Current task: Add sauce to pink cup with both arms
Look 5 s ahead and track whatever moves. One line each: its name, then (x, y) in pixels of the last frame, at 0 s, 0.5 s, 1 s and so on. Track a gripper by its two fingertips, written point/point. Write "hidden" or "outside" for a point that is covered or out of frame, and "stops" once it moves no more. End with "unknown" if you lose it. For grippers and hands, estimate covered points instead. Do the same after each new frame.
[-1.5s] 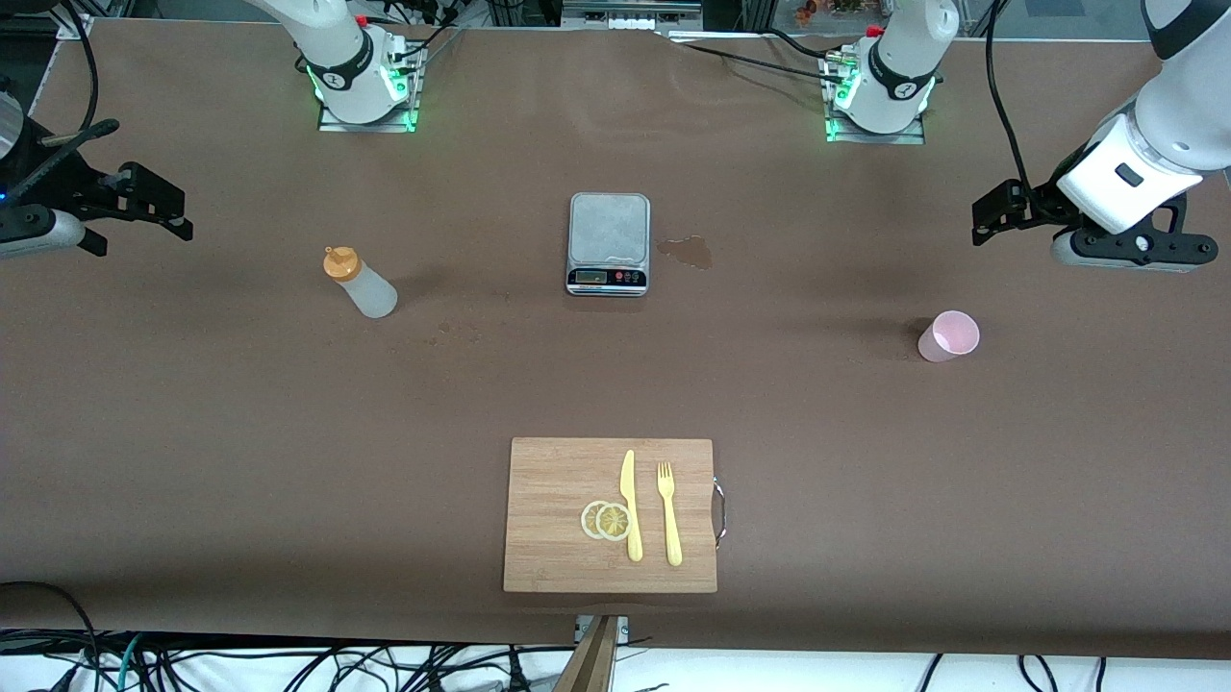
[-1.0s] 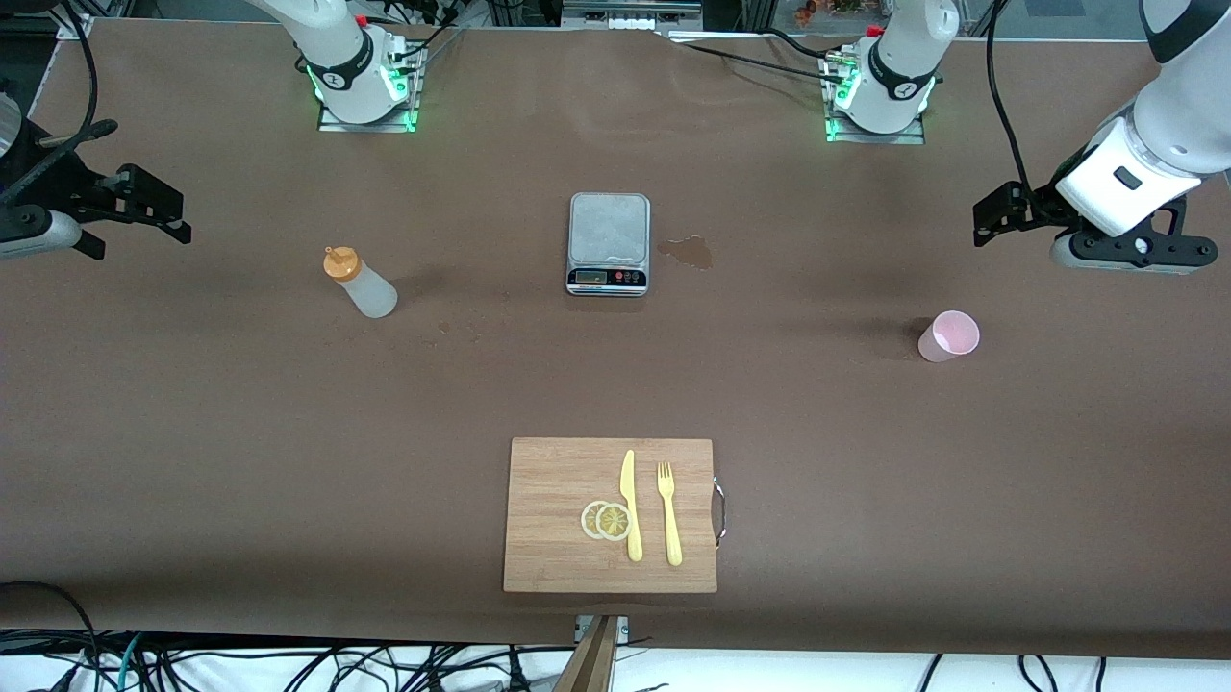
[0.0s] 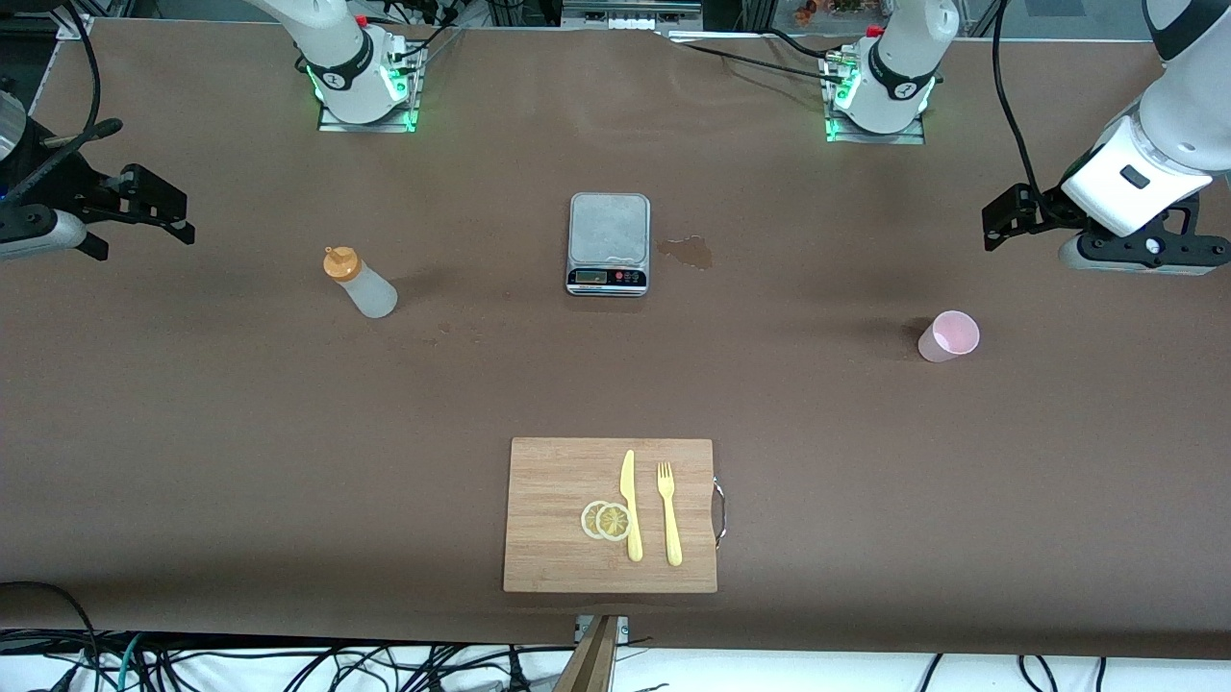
robot's left gripper: (989, 243)/(1067, 247) (984, 242)/(1061, 247) (984, 243)/(1061, 248) (984, 243)/(1061, 248) (984, 243)/(1061, 248) (981, 245)/(1057, 250) (982, 273)/(1052, 279) (994, 316)/(1055, 331) (980, 334)/(1036, 351) (976, 337)/(1030, 356) (953, 336)/(992, 350)

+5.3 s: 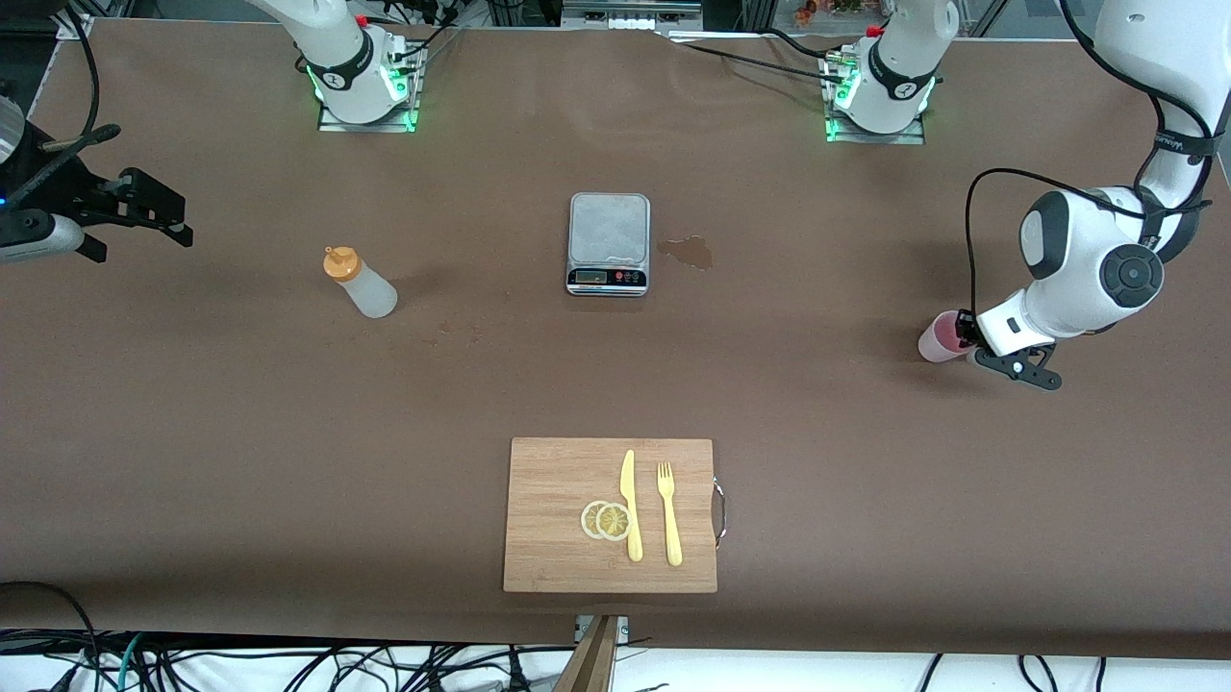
pink cup: (946, 336) (948, 340) (924, 320) (822, 280) (695, 226) (627, 213) (612, 220) stops
robot's left gripper: (963, 342)/(978, 348) (971, 346)/(973, 347) (960, 332)/(962, 333) (866, 292)/(868, 292) (720, 226)/(722, 226) (644, 207)/(646, 207) (630, 218)/(633, 218) (609, 221)/(644, 220) (619, 215)/(674, 213) (647, 231)/(708, 228) (668, 252)/(731, 248)

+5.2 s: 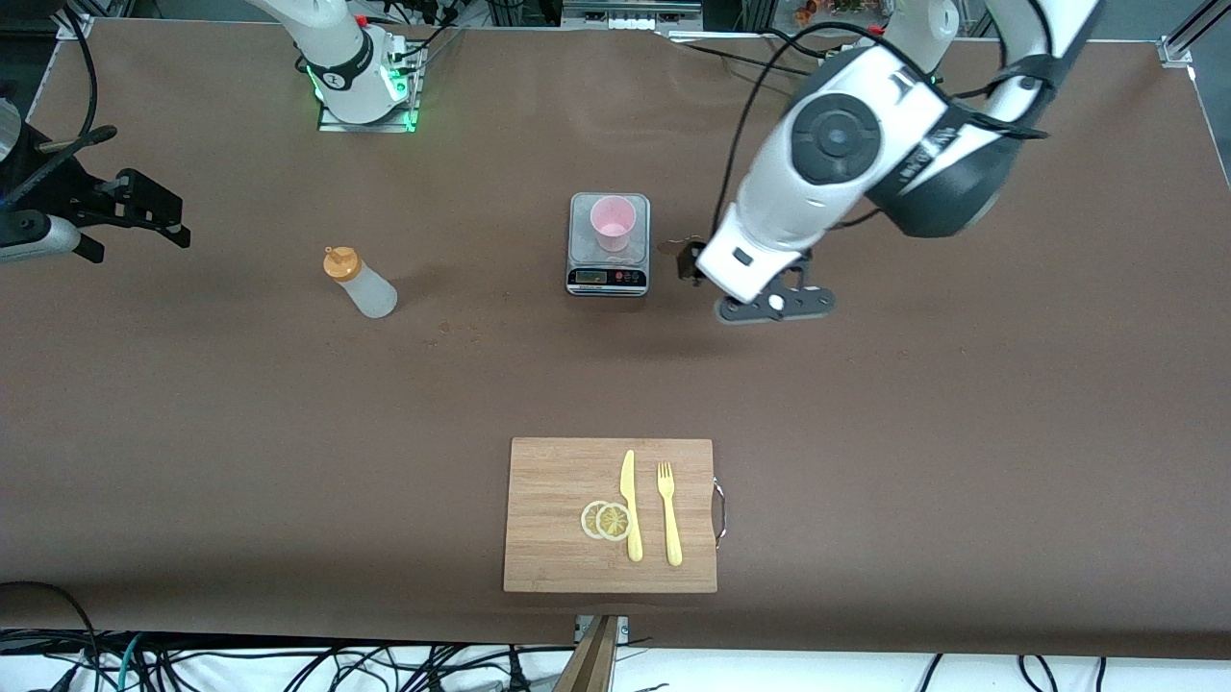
robot's left gripper: (696, 276)/(761, 271) (781, 298)/(851, 298) (920, 283)/(994, 280) (952, 266)/(1026, 267) (947, 264)/(1021, 266) stops

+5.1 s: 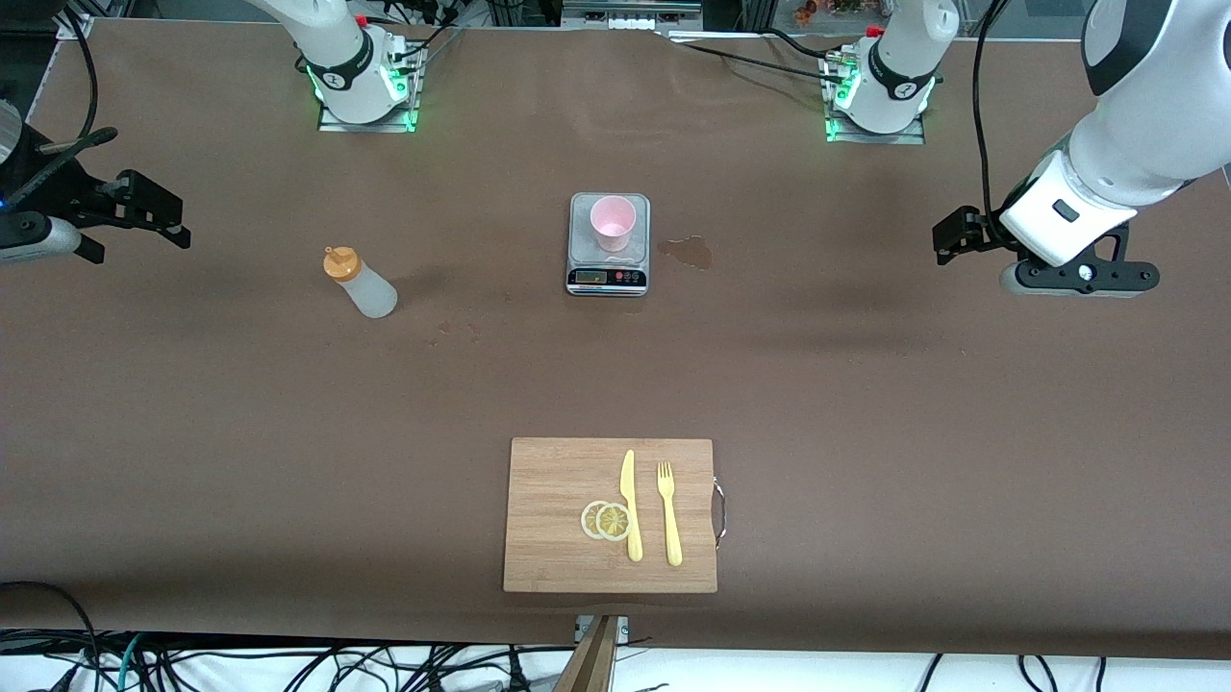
robot's right gripper: (104, 255)/(184, 242) (124, 257)/(201, 243) (188, 239)/(256, 213) (202, 267)/(246, 216) (226, 291)/(244, 229) (259, 295)/(255, 236) (302, 298)/(293, 248) (327, 297)/(318, 250) (350, 306)/(342, 259) (368, 310)/(361, 264) (389, 305)/(379, 259)

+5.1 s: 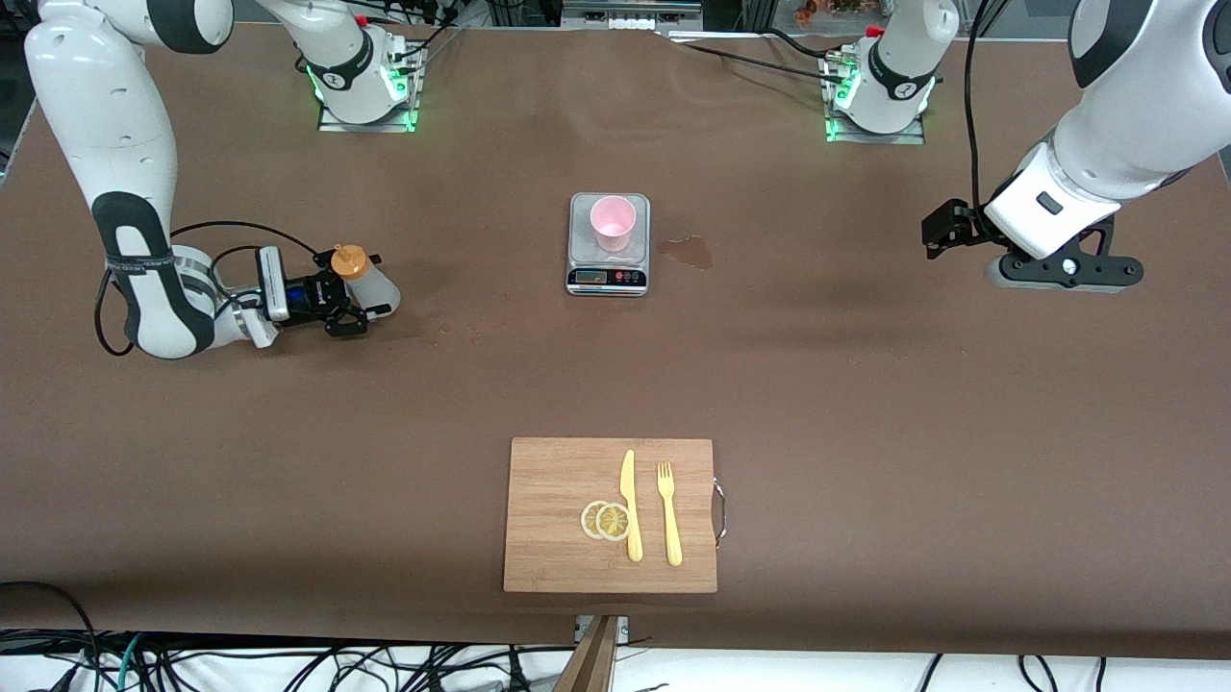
sauce bottle with orange cap: (367, 283) (369, 289) (364, 298) (374, 302) (404, 309) (429, 307) (438, 290) (459, 269) (506, 242) (524, 231) (542, 221)
robot's right gripper: (390, 304)/(380, 259) (394, 294)/(388, 265) (391, 292)/(388, 282) (402, 296)/(398, 286) (427, 308)/(423, 297) (462, 310)/(459, 298) (452, 289)/(450, 277) (467, 272)/(466, 260) (507, 245)/(507, 233) (522, 229)/(522, 217) (524, 216)/(524, 204)

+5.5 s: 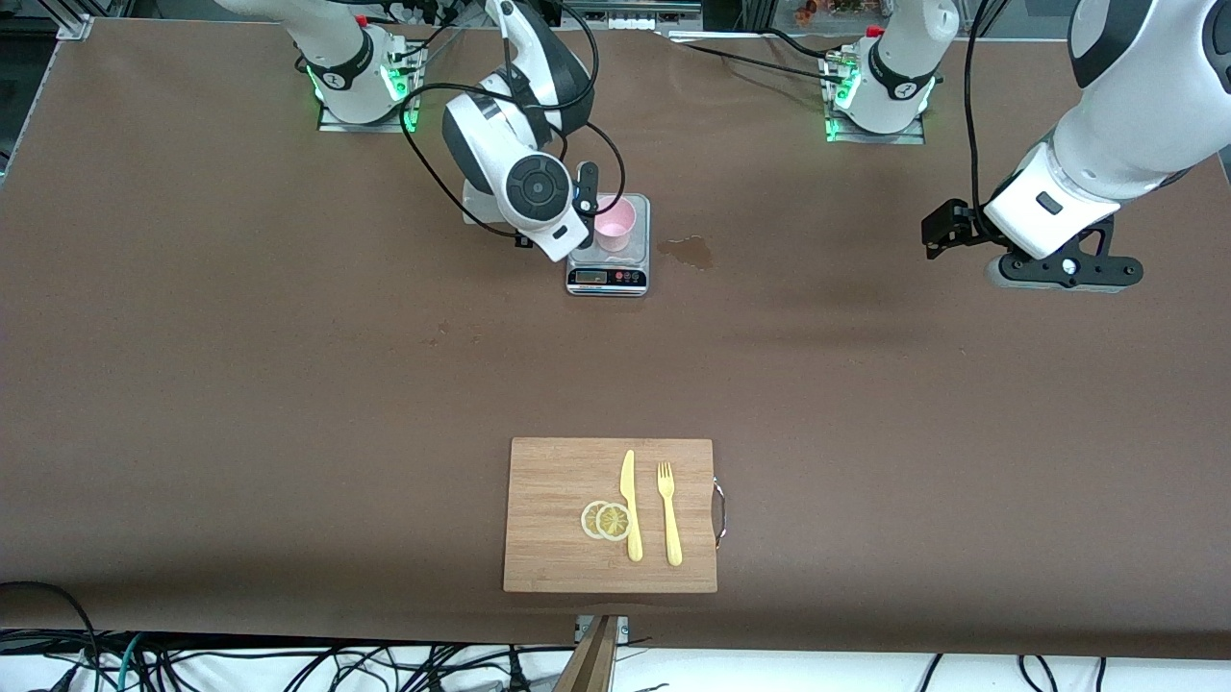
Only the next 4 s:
sauce bottle with orange cap: (560, 210) (567, 205) (574, 201) (583, 196) (587, 196) (579, 202) (532, 225) (446, 261) (364, 293)
robot's right gripper: (522, 214)/(523, 202) (520, 214)/(522, 202) (526, 212)/(528, 200) (529, 212)/(531, 201) (530, 213)/(532, 201) (532, 213)/(534, 202) (527, 222)/(528, 210) (457, 270)/(456, 257) (385, 293)/(382, 280)

